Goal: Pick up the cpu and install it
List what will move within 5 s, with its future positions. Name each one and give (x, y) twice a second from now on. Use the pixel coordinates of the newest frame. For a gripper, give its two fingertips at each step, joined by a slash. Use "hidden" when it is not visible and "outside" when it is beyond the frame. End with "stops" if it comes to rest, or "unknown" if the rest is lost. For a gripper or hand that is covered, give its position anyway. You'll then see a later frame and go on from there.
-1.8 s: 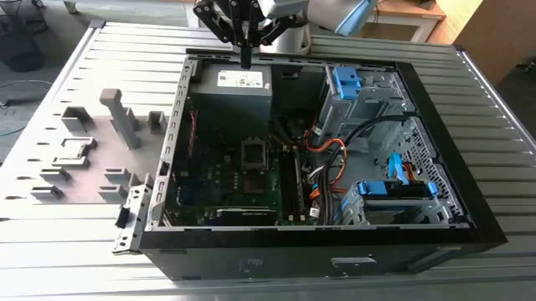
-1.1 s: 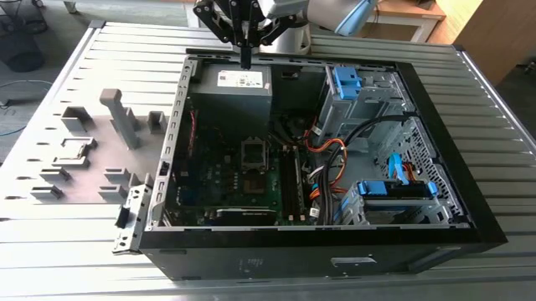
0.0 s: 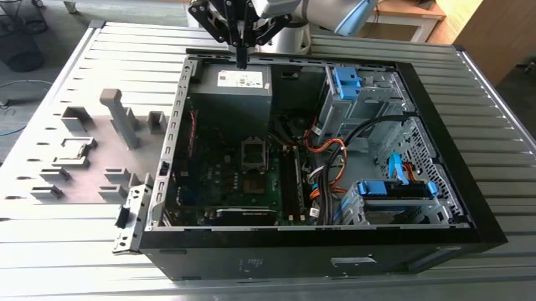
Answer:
gripper: (244, 67)/(243, 67) (241, 67)/(241, 67) (241, 67)/(240, 67) (240, 67)/(239, 67) (237, 67)/(237, 67) (233, 67)/(233, 67) (229, 67)/(228, 67) (224, 67)/(224, 67) stops

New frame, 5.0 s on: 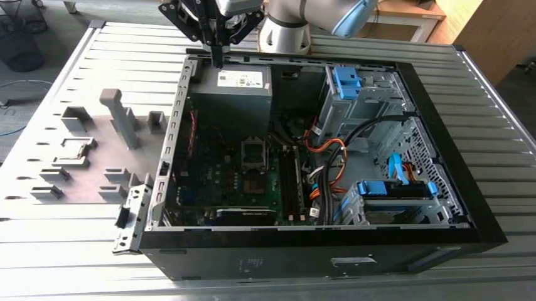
gripper: (220, 67)/(220, 67) (217, 67)/(216, 67) (213, 67)/(212, 67) (209, 67)/(208, 67) (203, 67)/(203, 67) (195, 67)/(195, 67) (187, 68)/(187, 68) (179, 68)/(178, 68) (169, 68)/(169, 68) (158, 69)/(158, 69) (147, 69)/(146, 69)

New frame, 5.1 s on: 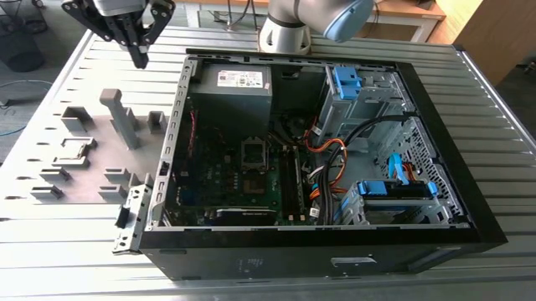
gripper: (145, 69)/(144, 69) (132, 70)/(132, 70) (121, 70)/(120, 70) (110, 70)/(109, 70) (99, 71)/(98, 71) (89, 72)/(88, 72) (80, 73)/(79, 73) (73, 74)/(73, 74) (68, 76)/(67, 76) stops

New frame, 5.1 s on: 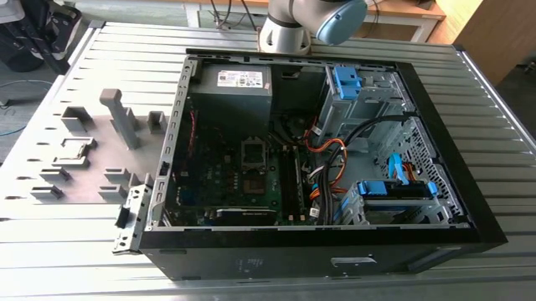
gripper: (65, 78)/(64, 78) (64, 81)/(64, 80) (63, 85)/(62, 84) (62, 89)/(61, 89) (60, 93)/(59, 93) (57, 96)/(56, 96) (53, 99)/(53, 99) (51, 101)/(50, 101) (49, 102)/(49, 102) (47, 105)/(47, 105) (46, 108)/(46, 108)

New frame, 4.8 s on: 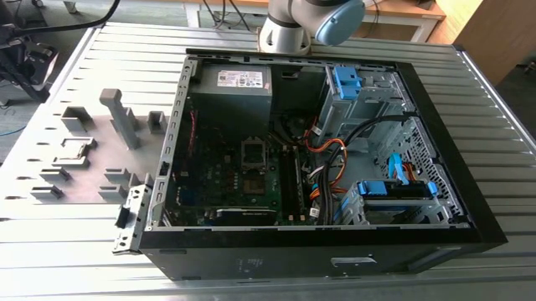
gripper: (47, 107)/(46, 107) (46, 108)/(46, 108) (46, 109)/(46, 109) (47, 109)/(46, 109) (47, 109)/(47, 109) (48, 111)/(48, 111) (51, 115)/(50, 115) (53, 119)/(53, 119) (55, 121)/(55, 121) stops

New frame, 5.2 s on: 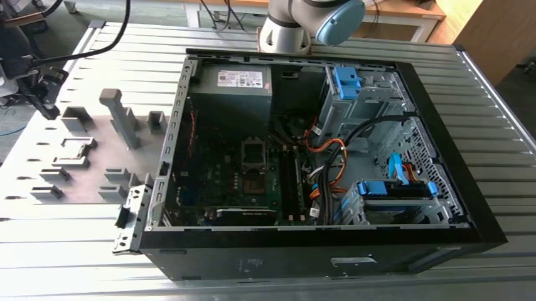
gripper: (57, 123)/(57, 123) (58, 124)/(57, 124) (59, 125)/(59, 125) (61, 128)/(61, 128) (63, 130)/(63, 130) (64, 132)/(64, 132) (66, 134)/(66, 134) (67, 136)/(66, 136) (66, 138)/(66, 138) (66, 141)/(66, 141) (68, 144)/(68, 144)

